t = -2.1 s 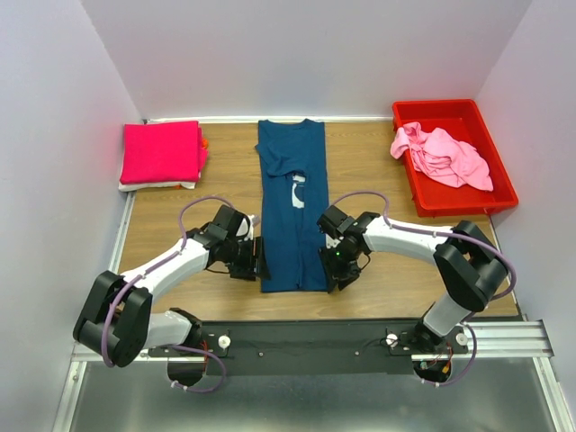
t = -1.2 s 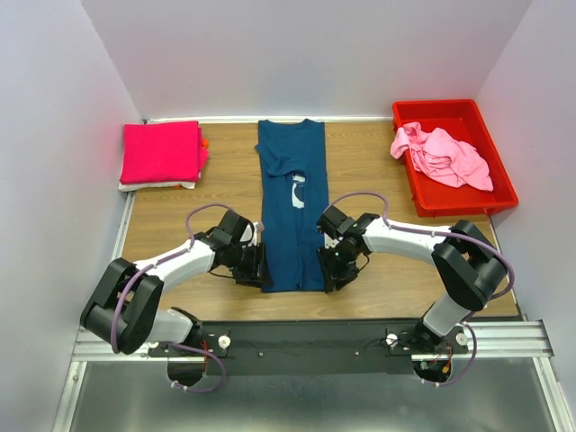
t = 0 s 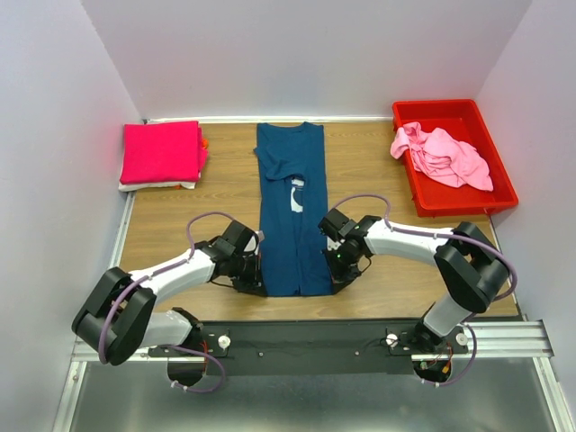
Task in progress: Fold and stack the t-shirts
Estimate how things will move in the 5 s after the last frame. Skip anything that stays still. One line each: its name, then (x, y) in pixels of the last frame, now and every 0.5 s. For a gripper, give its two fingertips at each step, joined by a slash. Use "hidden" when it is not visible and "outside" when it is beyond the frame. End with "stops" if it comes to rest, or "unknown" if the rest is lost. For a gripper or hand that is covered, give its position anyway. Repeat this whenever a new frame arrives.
dark blue t-shirt: (292, 209) (292, 200) (292, 188) (290, 179) (290, 176) stops
robot's left gripper: (267, 294)/(267, 294) (271, 267)/(271, 267) (268, 233)/(268, 233) (264, 201)/(264, 201) (263, 187)/(263, 187) (264, 184)/(264, 184) (254, 167)/(265, 166) (265, 204)/(276, 204) (270, 216)/(280, 216) stops
robot's right gripper: (333, 291)/(333, 291) (328, 266)/(328, 266) (326, 229)/(326, 229) (321, 197)/(321, 197) (320, 184)/(320, 184) (321, 181)/(321, 181) (311, 168)/(329, 168) (289, 185)/(305, 184) (288, 195)/(304, 194) (295, 167)/(312, 168) (312, 155)/(329, 159)

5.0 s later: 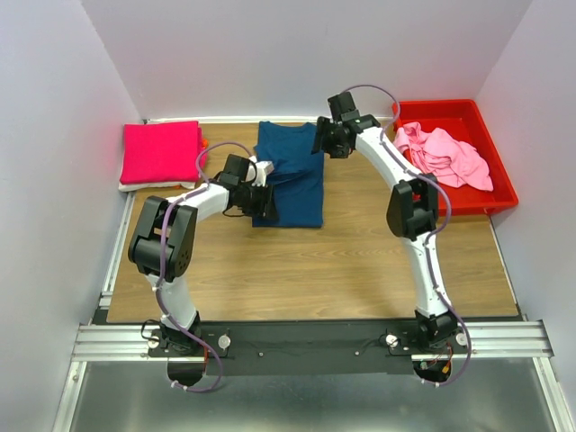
dark blue t-shirt: (289, 175) (289, 175) (289, 175) (289, 175) (289, 175) (289, 175) (289, 175) (286, 177) (290, 185) (295, 198) (298, 203)
robot's left gripper: (269, 217)/(279, 218) (263, 197)/(274, 198) (253, 226)/(265, 226) (247, 224)/(259, 224) (247, 220)/(258, 219) (251, 221)/(259, 220) (255, 223)/(261, 222) (256, 227)/(256, 227) (252, 219)/(252, 219) (249, 235)/(249, 235) (250, 232)/(250, 232)
robot's right gripper: (312, 153)/(329, 157) (317, 197)/(333, 199) (318, 222)/(329, 223) (315, 227)/(324, 228) (318, 228)/(320, 228) (318, 227)/(319, 227) (318, 227)/(318, 227) (320, 224)/(320, 224) (326, 211)/(326, 211) (338, 231)/(338, 231) (345, 227)/(345, 227)

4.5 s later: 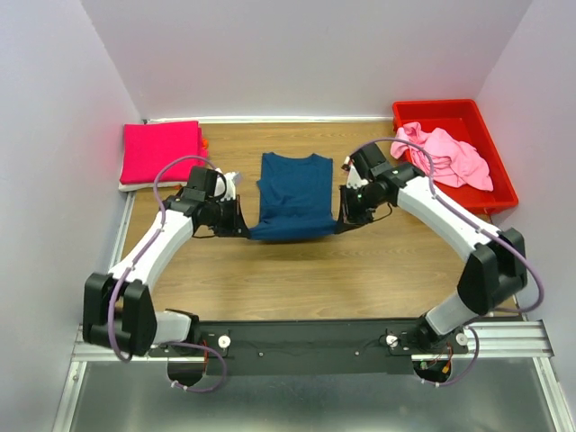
dark blue t-shirt: (295, 198) (298, 203) (301, 208) (303, 205) (304, 200) (305, 196) stops
robot's left gripper: (249, 235)/(249, 235) (250, 232)/(250, 232) (256, 216)/(256, 216) (262, 195)/(262, 195) (261, 182)/(261, 182) (263, 177)/(263, 177) (250, 174)/(261, 170) (247, 169)/(258, 164) (255, 195)/(266, 191) (260, 200)/(270, 196) (264, 197)/(274, 192)
robot's right gripper: (337, 231)/(337, 231) (345, 227)/(345, 227) (345, 204)/(345, 204) (345, 182)/(345, 182) (340, 170)/(340, 170) (340, 169)/(340, 169) (330, 162)/(347, 163) (327, 155)/(348, 157) (305, 176)/(322, 176) (303, 196)/(320, 196) (302, 197)/(319, 196)

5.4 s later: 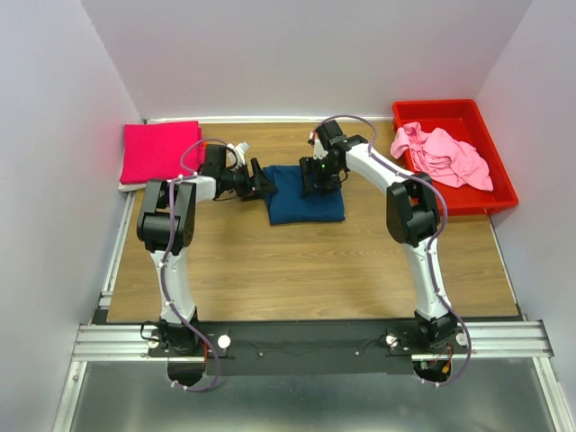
dark blue t-shirt: (304, 193) (305, 193) (296, 188) (276, 178) (248, 171) (219, 163) (190, 146) (180, 137) (172, 133) (165, 131) (166, 139)
robot's left gripper: (267, 195)/(278, 189) (282, 195)/(292, 189) (285, 188)/(285, 188) (258, 173)/(258, 173) (231, 162)/(231, 162) (205, 148)/(205, 148) (177, 136)/(177, 136) (164, 126)/(164, 126) (154, 125)/(154, 125) (150, 122)/(150, 122) (139, 128)/(153, 128)
robot's right gripper: (302, 198)/(319, 196) (301, 198)/(318, 197) (301, 199)/(319, 197) (318, 196)/(339, 192) (325, 198)/(347, 194) (327, 201)/(349, 197) stops

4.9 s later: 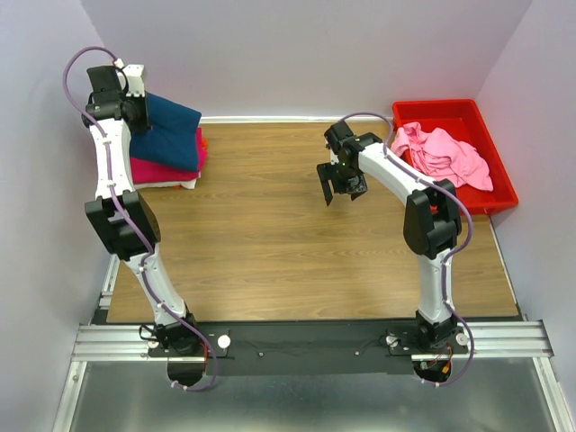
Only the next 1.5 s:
dark blue t-shirt: (164, 132) (169, 151) stops
robot's left gripper: (147, 125)/(147, 125) (125, 135)/(147, 133) (193, 132)/(215, 131) (210, 139)/(233, 135)
robot's right gripper: (328, 204)/(350, 199) (328, 204)/(351, 199) (329, 181)/(353, 178) (344, 169)/(368, 171)

